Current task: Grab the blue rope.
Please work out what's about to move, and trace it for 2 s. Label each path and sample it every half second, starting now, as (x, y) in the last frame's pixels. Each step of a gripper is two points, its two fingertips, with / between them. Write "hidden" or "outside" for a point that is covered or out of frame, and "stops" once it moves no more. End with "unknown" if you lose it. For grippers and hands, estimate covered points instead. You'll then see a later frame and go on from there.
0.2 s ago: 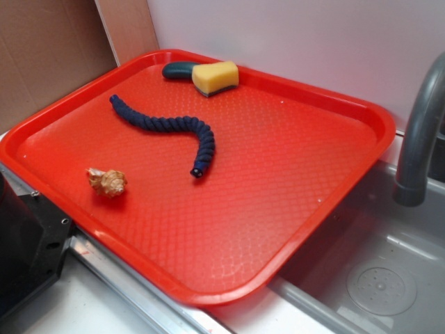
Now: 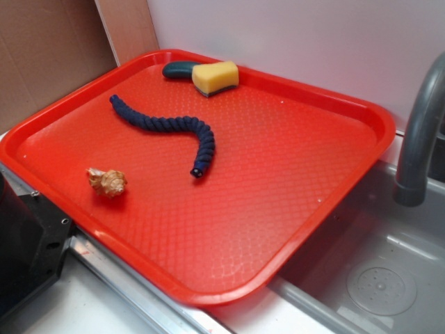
robot's right gripper: outside (58, 37)/(99, 43) (131, 87)/(185, 80) (155, 137)/(203, 124) (187, 145)/(228, 135)

